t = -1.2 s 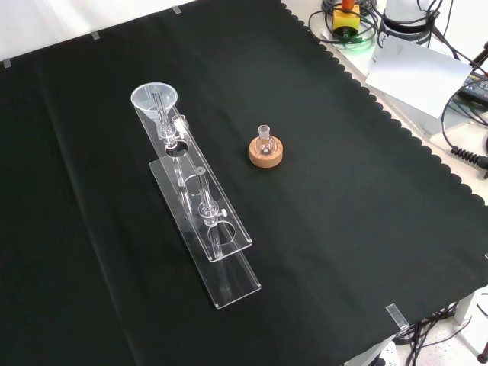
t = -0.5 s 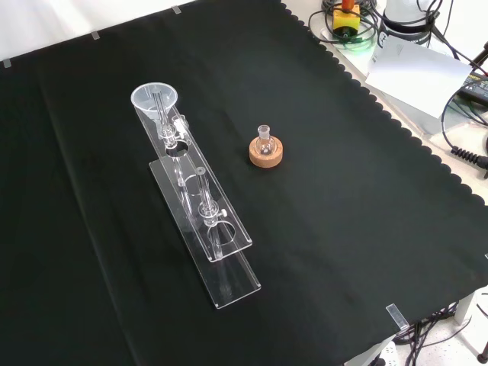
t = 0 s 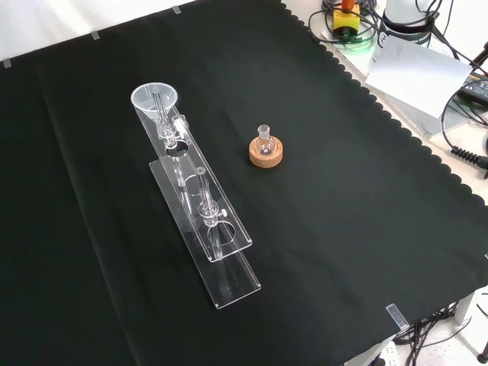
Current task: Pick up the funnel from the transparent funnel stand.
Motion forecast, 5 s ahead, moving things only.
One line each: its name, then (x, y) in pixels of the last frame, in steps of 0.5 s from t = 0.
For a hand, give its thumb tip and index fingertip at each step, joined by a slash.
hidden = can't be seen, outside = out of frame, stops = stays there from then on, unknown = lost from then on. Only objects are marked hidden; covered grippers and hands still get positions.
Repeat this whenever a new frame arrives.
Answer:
five-fingered robot hand: outside outside (201, 6)/(153, 1) (194, 38)/(134, 27) (197, 63)/(128, 52) (197, 82)/(126, 77) (194, 95)/(121, 91) (192, 101)/(118, 98) (190, 104)/(116, 103) (189, 107)/(116, 107) (188, 107)/(119, 110)

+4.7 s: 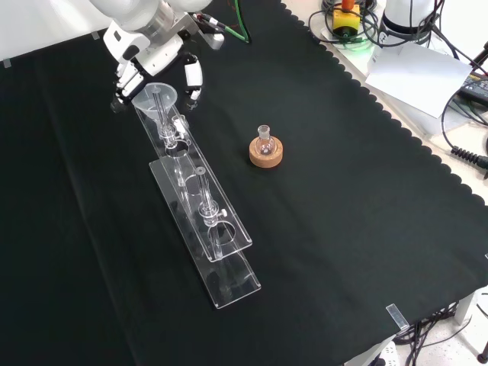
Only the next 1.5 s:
translucent plastic funnel: (156, 104) (157, 102) (162, 92) (160, 75)
five-fingered robot hand: (188, 108)/(116, 109) (188, 106)/(122, 109) (188, 101)/(130, 102) (187, 86)/(127, 84)

